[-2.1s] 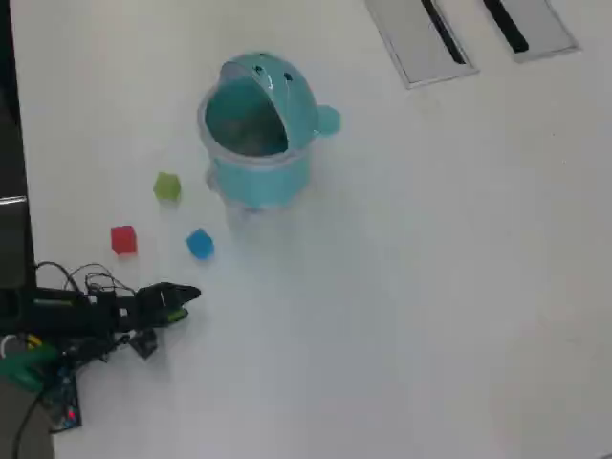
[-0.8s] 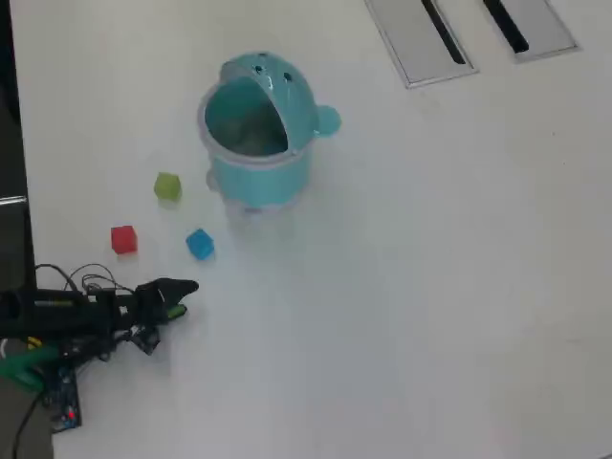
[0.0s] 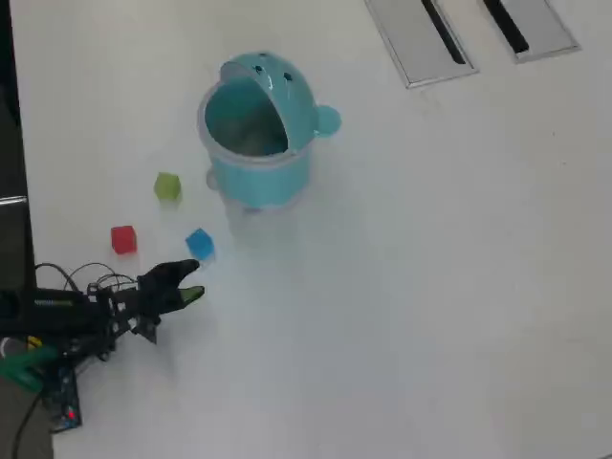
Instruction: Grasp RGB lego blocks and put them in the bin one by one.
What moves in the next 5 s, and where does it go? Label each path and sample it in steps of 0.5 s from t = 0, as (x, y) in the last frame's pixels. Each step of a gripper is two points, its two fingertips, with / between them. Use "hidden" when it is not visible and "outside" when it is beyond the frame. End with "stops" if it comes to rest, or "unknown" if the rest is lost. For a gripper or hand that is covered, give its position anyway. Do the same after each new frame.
gripper: (201, 265)/(202, 283) (195, 255)/(202, 272) (203, 236)/(211, 253) (198, 195)/(207, 214) (167, 181)/(178, 203) (115, 184)/(137, 197) (98, 208)/(122, 210) (105, 230)/(128, 230) (110, 233)/(132, 232) (112, 235)/(134, 234) (116, 240)/(136, 238)

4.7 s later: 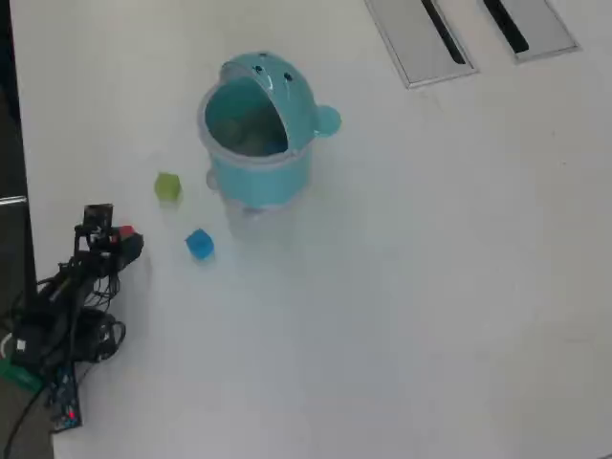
red block: (123, 240) (123, 240) (127, 238) (131, 236) (133, 234) stops
gripper: (113, 237)/(135, 236) (116, 238)/(137, 237) (122, 241)/(137, 240) (127, 239)/(137, 239) (123, 229)/(139, 229) (124, 230)/(140, 230) (117, 229)/(135, 230) (114, 218)/(133, 223) (112, 217)/(129, 211) (117, 225)/(133, 216) (127, 228)/(143, 220)

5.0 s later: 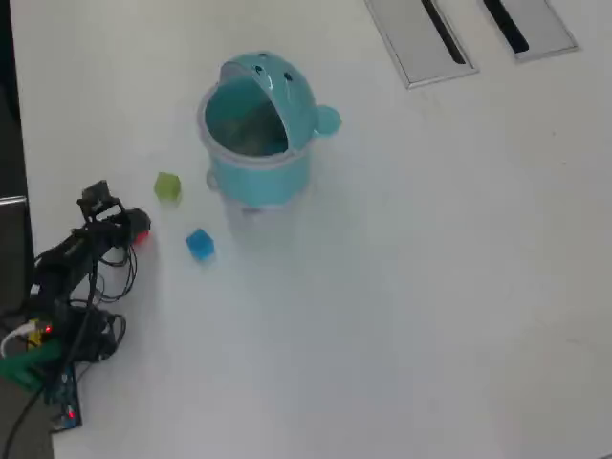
red block: (134, 230) (137, 230) (123, 197) (137, 143) (170, 100) (209, 93) (241, 118) (256, 146) (260, 154) stops
gripper: (127, 228)/(143, 220) (132, 229)/(145, 224) (118, 209)/(133, 207) (109, 132)/(126, 135) (162, 82)/(180, 91) (205, 84)/(221, 95) (217, 86)/(233, 96) (198, 96)/(217, 105) (168, 108)/(187, 116) (127, 133)/(149, 138) (128, 148)/(149, 152)

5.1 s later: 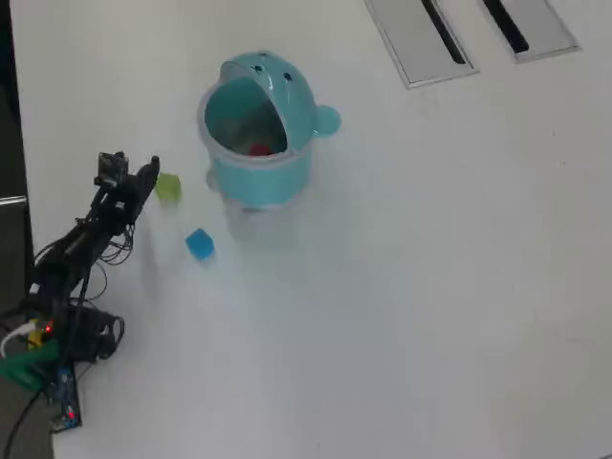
green block: (167, 186) (167, 186) (167, 186) (168, 186) (171, 187) (164, 172) (158, 133) (171, 101) (204, 99) hidden hidden
gripper: (130, 151)/(152, 156) (144, 166)/(164, 169) (151, 172)/(171, 174) (162, 178)/(181, 181) (168, 184)/(181, 186) (158, 166)/(171, 168) (152, 120)/(167, 124) (171, 87)/(185, 93) (217, 96)/(230, 103) (230, 104)/(247, 115) (215, 120)/(232, 132)

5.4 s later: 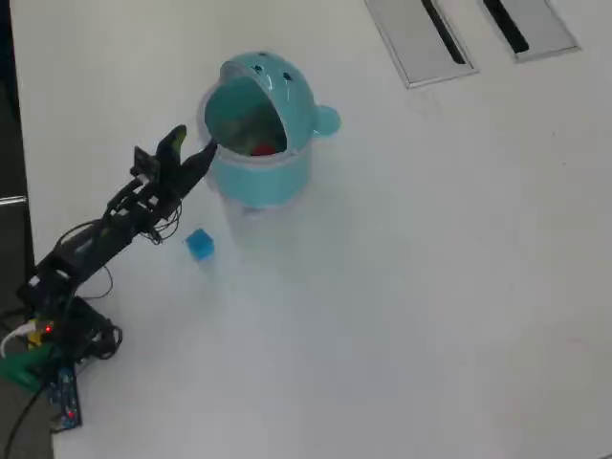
blue block: (200, 244) (200, 244) (200, 244) (200, 244) (200, 244) (200, 244) (200, 244) (200, 243) (200, 241) (189, 189) (185, 140)
gripper: (188, 128)/(206, 140) (166, 153)/(185, 164) (165, 189)/(185, 201) (172, 209)/(190, 222) (175, 222)/(193, 234) (189, 228)/(206, 241) (195, 230)/(211, 243) (194, 240)/(207, 248) (198, 235)/(209, 242) (188, 193)/(200, 199) (178, 113)/(192, 119)

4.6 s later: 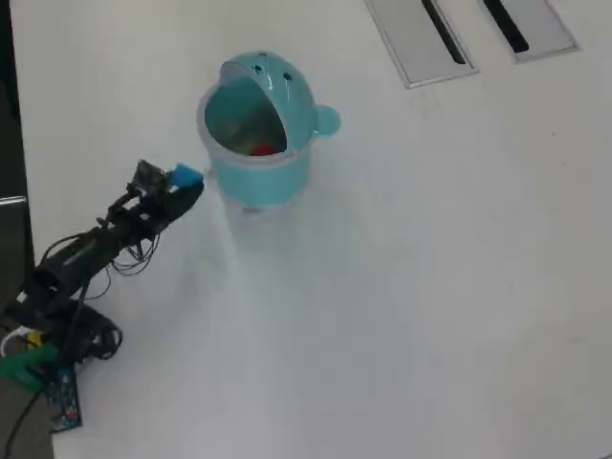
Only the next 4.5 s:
blue block: (186, 179) (184, 130) (200, 104) (221, 106) hidden hidden hidden hidden hidden hidden
gripper: (185, 169)/(197, 175) (179, 111)/(193, 117) (197, 89)/(211, 95) (224, 93)/(237, 101) (223, 102)/(241, 114) (214, 115)/(234, 133) (199, 130)/(220, 153) (183, 145)/(205, 169) (170, 155)/(193, 179) (184, 173)/(204, 197)

